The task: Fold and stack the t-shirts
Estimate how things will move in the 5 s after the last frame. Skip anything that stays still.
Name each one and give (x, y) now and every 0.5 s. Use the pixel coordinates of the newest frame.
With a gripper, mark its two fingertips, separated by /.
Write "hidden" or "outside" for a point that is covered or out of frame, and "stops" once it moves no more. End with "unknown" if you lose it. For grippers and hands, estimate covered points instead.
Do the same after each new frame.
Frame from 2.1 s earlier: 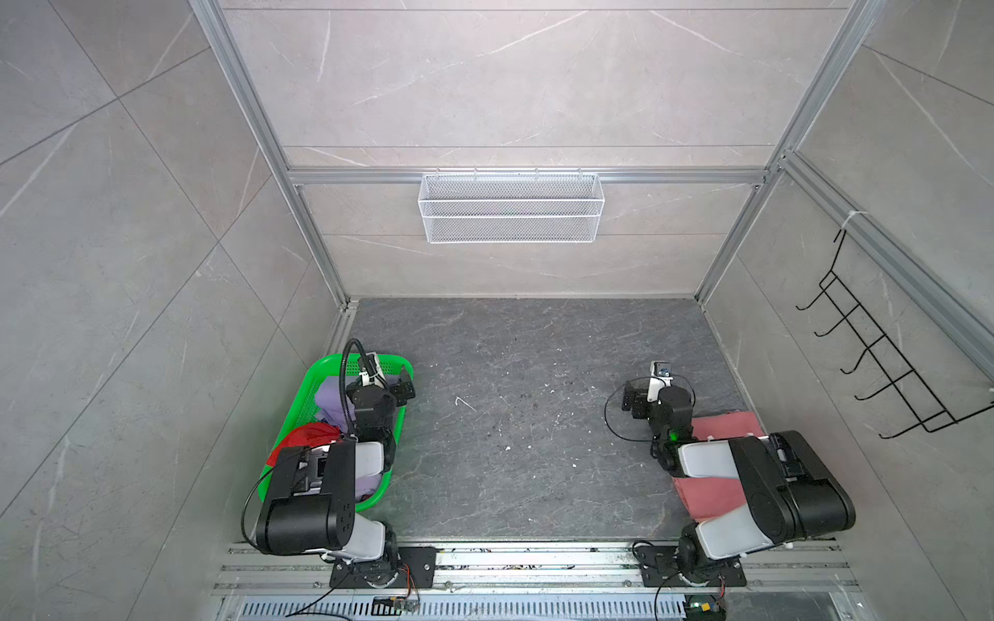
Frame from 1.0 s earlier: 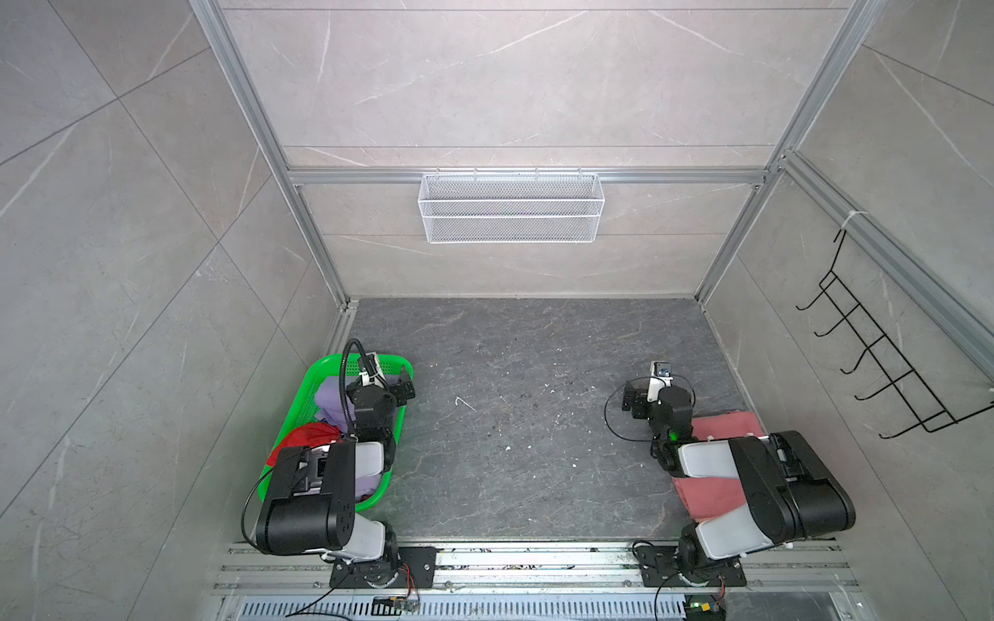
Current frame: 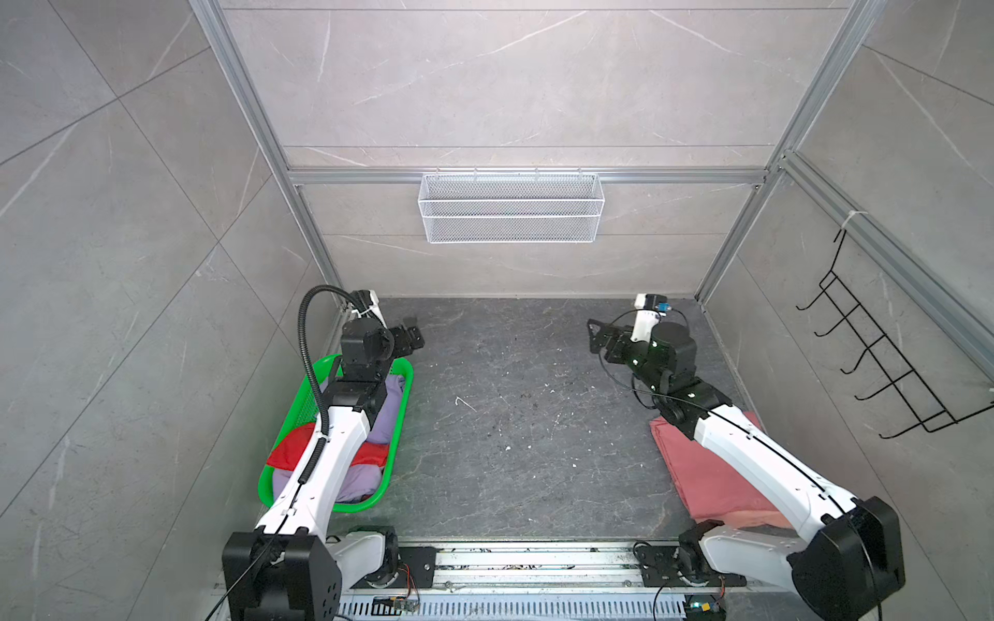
purple printed t-shirt: (359, 408) (359, 408) (359, 408) (359, 408) (359, 407) (365, 401) (393, 321) (506, 318) (508, 328) (494, 356) (494, 356)
robot's left gripper: (373, 329)/(412, 318) (436, 352)/(464, 329) (375, 367)/(404, 338) (360, 402)/(383, 378) (378, 410)/(388, 400) (374, 379)/(375, 379) (389, 258)/(389, 258) (484, 233)/(484, 233) (475, 278)/(478, 277) (452, 329)/(473, 323) (472, 382)/(493, 381)
robot's right gripper: (589, 322)/(622, 328) (529, 330)/(558, 342) (534, 316)/(562, 332) (523, 317)/(555, 328) (521, 323)/(553, 334) (525, 323)/(557, 336) (530, 313)/(562, 326) (585, 286)/(618, 303) (567, 335)/(599, 350) (551, 348)/(580, 360) (547, 356)/(574, 366)

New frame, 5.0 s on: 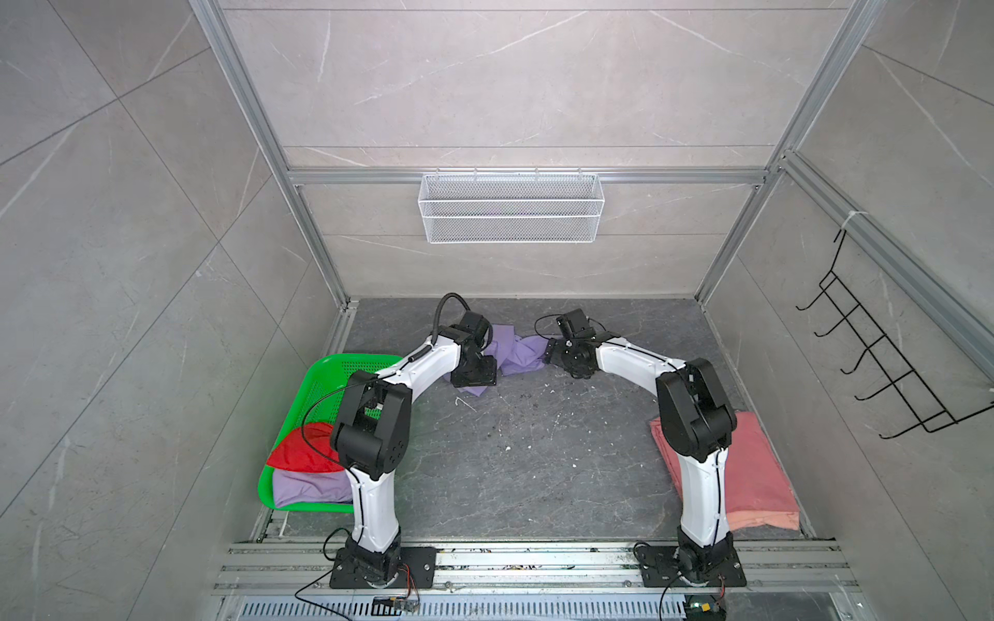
purple printed t-shirt: (494, 356) (494, 356) (497, 354) (525, 336) (545, 350) (555, 372) (544, 380) stops
robot's left gripper: (472, 381)/(493, 380) (478, 375)/(498, 373) (484, 370)/(489, 370) (466, 320)/(467, 320) (434, 303)/(434, 303) (450, 349)/(451, 348) (441, 359)/(458, 340) (452, 381)/(476, 372) (463, 405)/(479, 400) (470, 403)/(470, 403) (461, 379)/(461, 379)
robot's right gripper: (547, 356)/(574, 366) (542, 351)/(567, 359) (547, 357)/(548, 357) (583, 300)/(584, 300) (644, 289)/(646, 290) (652, 309)/(654, 310) (600, 313)/(624, 325) (622, 353)/(648, 369) (618, 388)/(643, 405) (610, 400)/(633, 419) (610, 403)/(631, 422)

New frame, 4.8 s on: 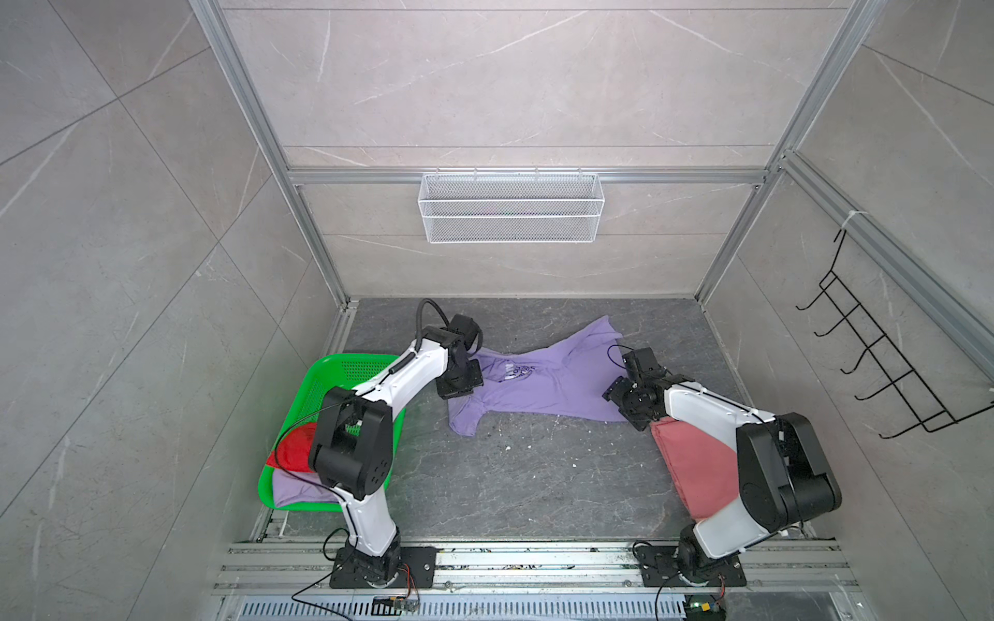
purple printed t-shirt: (544, 380) (544, 378) (544, 376) (542, 353) (543, 349) (531, 292) (526, 290) (524, 324) (521, 356) (520, 361) (520, 371)
robot's left gripper: (466, 392)/(467, 392) (454, 383)/(454, 383) (441, 378)/(441, 378) (397, 313)/(397, 313) (358, 246)/(359, 246) (403, 215)/(403, 215) (389, 294)/(389, 294) (407, 371)/(430, 354) (452, 365)/(476, 351) (458, 392)/(484, 379) (453, 418)/(479, 404)
robot's right gripper: (608, 397)/(629, 417) (619, 409)/(640, 429) (625, 409)/(626, 410) (677, 305)/(678, 306) (725, 225)/(726, 225) (651, 210)/(652, 211) (676, 281)/(677, 281) (651, 347)/(671, 359) (595, 335)/(610, 348) (585, 365)/(600, 378) (590, 383)/(605, 394)

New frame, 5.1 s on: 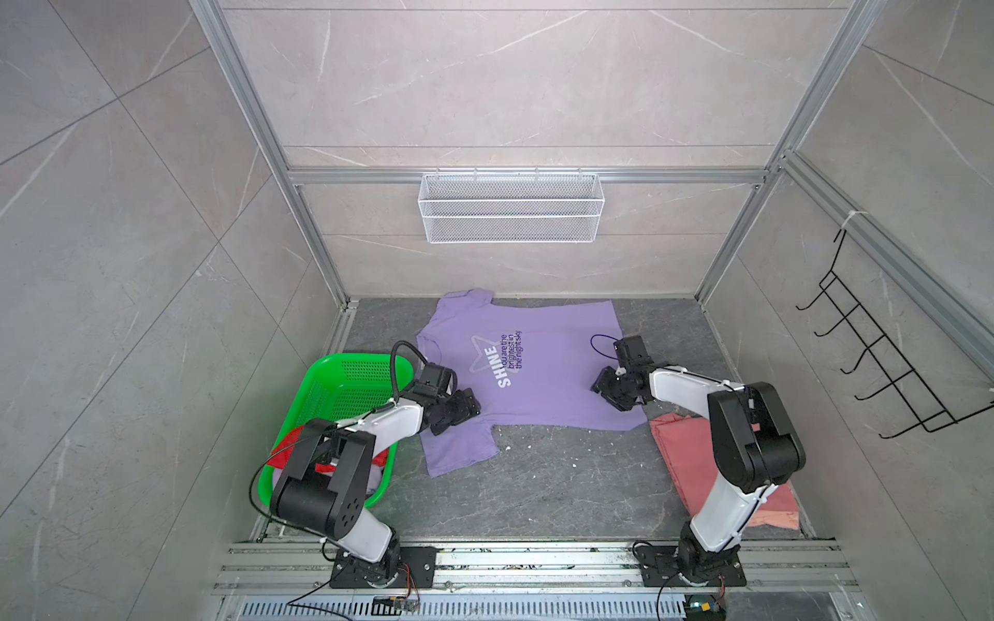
purple printed t-shirt: (520, 373) (524, 387) (525, 391) (525, 395) (524, 402) stops
robot's left gripper: (452, 424)/(478, 410) (455, 430)/(484, 417) (469, 367)/(496, 356) (466, 379)/(492, 367) (461, 396)/(487, 383) (456, 317)/(483, 306) (435, 321)/(458, 310) (447, 308)/(464, 297) (457, 308)/(459, 307) stops
robot's right gripper: (592, 389)/(607, 400) (611, 402)/(629, 414) (589, 336)/(605, 348) (587, 360)/(604, 372) (597, 377)/(614, 389) (597, 306)/(617, 321) (601, 315)/(620, 330) (604, 313)/(623, 328) (606, 307)/(625, 320) (607, 322)/(623, 330) (613, 324)/(614, 324)

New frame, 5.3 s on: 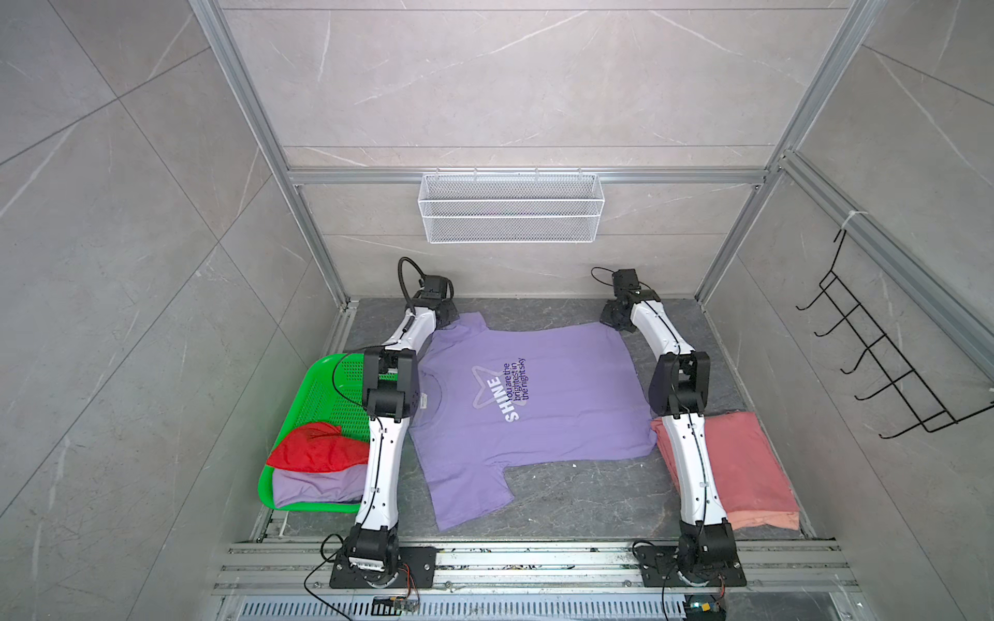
robot's left gripper: (445, 313)/(445, 312) (445, 305)/(445, 304) (433, 355)/(433, 354) (427, 379)/(427, 379) (421, 384)/(445, 378) (449, 389)/(470, 384) (459, 389)/(478, 381) (465, 389)/(466, 388) (477, 412)/(482, 408) (464, 396)/(479, 385) (469, 380)/(485, 372)
robot's right gripper: (614, 322)/(614, 322) (618, 318)/(619, 319) (629, 342)/(629, 343) (631, 360)/(632, 361) (637, 350)/(664, 359) (615, 343)/(633, 353) (604, 356)/(621, 366) (602, 360)/(617, 370) (602, 367)/(616, 376) stops

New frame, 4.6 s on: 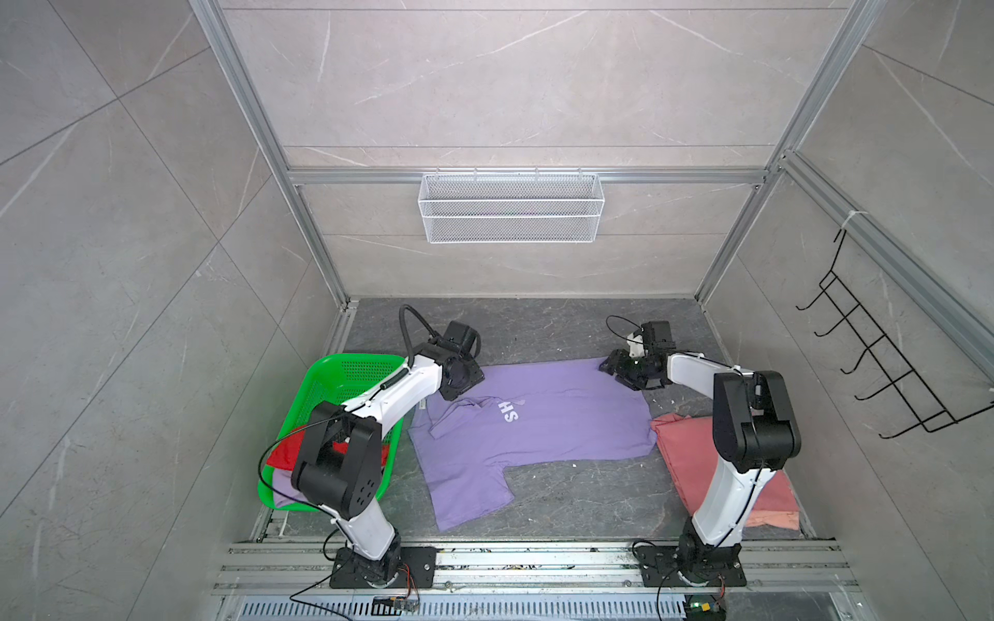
purple printed t-shirt: (522, 421) (522, 421) (522, 421) (522, 421) (523, 420) (523, 419) (530, 386) (536, 360) stops
robot's left gripper: (460, 388)/(476, 377) (470, 385)/(486, 377) (490, 411)/(507, 402) (490, 397)/(507, 384) (459, 398)/(482, 383) (463, 404)/(485, 388) (480, 355)/(497, 338) (480, 342)/(498, 326) (457, 360)/(480, 346) (442, 432)/(464, 418) (447, 439)/(465, 427)
robot's right gripper: (600, 368)/(615, 378) (598, 371)/(614, 382) (599, 370)/(616, 382) (599, 369)/(616, 382) (592, 369)/(610, 382) (592, 365)/(611, 379) (592, 327)/(609, 339) (594, 306)/(610, 317) (618, 307)/(643, 323) (635, 364)/(661, 383) (635, 363)/(658, 382)

